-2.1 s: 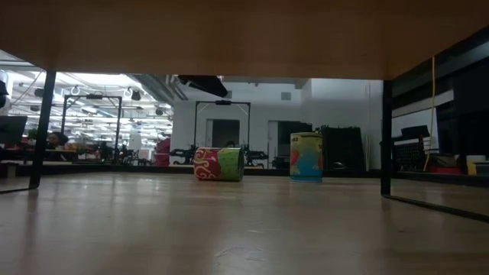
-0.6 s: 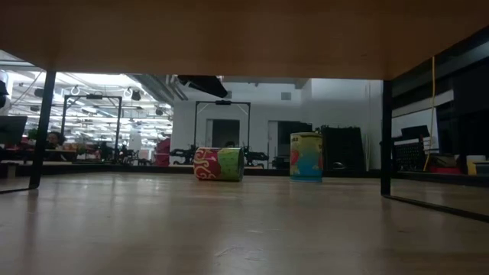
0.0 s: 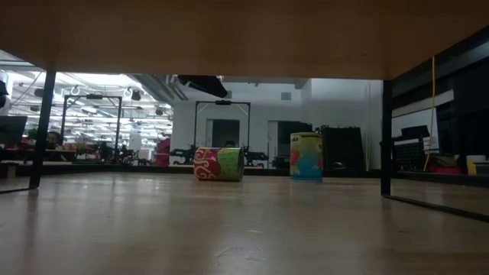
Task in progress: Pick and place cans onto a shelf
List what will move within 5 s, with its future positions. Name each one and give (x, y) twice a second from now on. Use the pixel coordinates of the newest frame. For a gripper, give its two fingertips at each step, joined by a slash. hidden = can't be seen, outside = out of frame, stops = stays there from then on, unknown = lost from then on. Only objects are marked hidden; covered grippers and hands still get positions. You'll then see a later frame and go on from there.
blue and yellow tomato can: (306, 157) (306, 157) (306, 157) (306, 157) (306, 157) (306, 157) (303, 157) (297, 156) (289, 156) (284, 156) (284, 156)
left gripper: (224, 97)/(227, 93) (224, 97)/(227, 93) outside outside outside (287, 92)/(293, 89) (279, 101)/(286, 98) (273, 111)/(280, 108) (273, 119)/(281, 116) (272, 127)/(279, 124) (269, 134)/(277, 131)
right gripper: outside outside outside outside (345, 104)/(348, 106) (334, 133)/(338, 136) (322, 149)/(325, 152) (311, 156)/(314, 159) (304, 156)/(307, 159) (300, 157)/(303, 160) (300, 157)/(303, 160)

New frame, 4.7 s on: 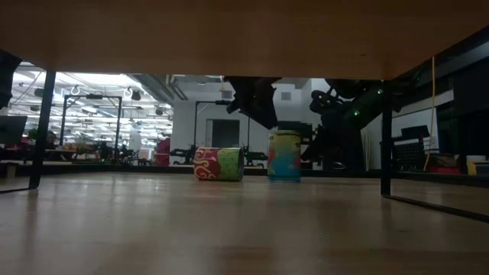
blue and yellow tomato can: (284, 156) (284, 156) (279, 156) (276, 156) (277, 144) (278, 112) hidden hidden hidden hidden hidden
left gripper: (270, 130)/(277, 126) (269, 138)/(277, 135) (264, 136)/(272, 133) (264, 136)/(270, 133) (267, 124)/(271, 122) (269, 92)/(274, 90) outside outside outside outside outside
right gripper: (300, 157)/(303, 160) (300, 157)/(303, 160) (296, 153)/(299, 156) (298, 150)/(301, 153) (305, 140)/(309, 143) (315, 121)/(318, 124) (315, 114)/(318, 117) stops

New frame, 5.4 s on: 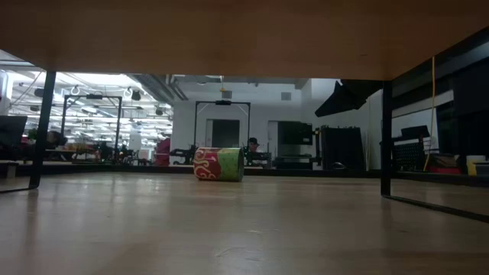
left gripper: outside outside outside outside (205, 86)/(209, 86) (202, 102)/(206, 101) (197, 127)/(202, 127) (193, 153)/(197, 152) (192, 158)/(196, 157) stops
right gripper: (315, 114)/(318, 117) (315, 114)/(318, 117) (315, 114)/(318, 117) (315, 114)/(318, 117) (315, 114)/(318, 117) (307, 119)/(310, 123) (295, 128)/(298, 132) (283, 137)/(285, 142) (268, 132)/(271, 137) (258, 128)/(260, 132) (242, 154)/(244, 157)

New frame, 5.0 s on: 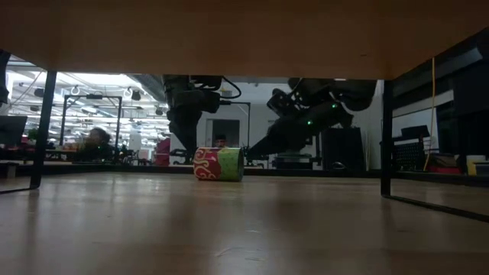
red and green can: (219, 164) (216, 164) (213, 164) (212, 164) (210, 160) (209, 158) (214, 115) (220, 89) hidden hidden hidden
left gripper: (192, 158)/(196, 157) (194, 155)/(199, 155) (196, 153)/(203, 152) (195, 152)/(202, 151) (195, 152)/(202, 151) (193, 137)/(197, 135) (183, 99)/(188, 97) (178, 91)/(182, 89) (174, 93)/(179, 91) (178, 90)/(182, 88) (181, 86)/(185, 84)
right gripper: (242, 154)/(244, 157) (237, 152)/(239, 157) (232, 151)/(234, 157) (231, 151)/(233, 157) (230, 152)/(231, 157) (229, 152)/(231, 157) (234, 113)/(235, 116) (239, 84)/(240, 88) outside outside outside

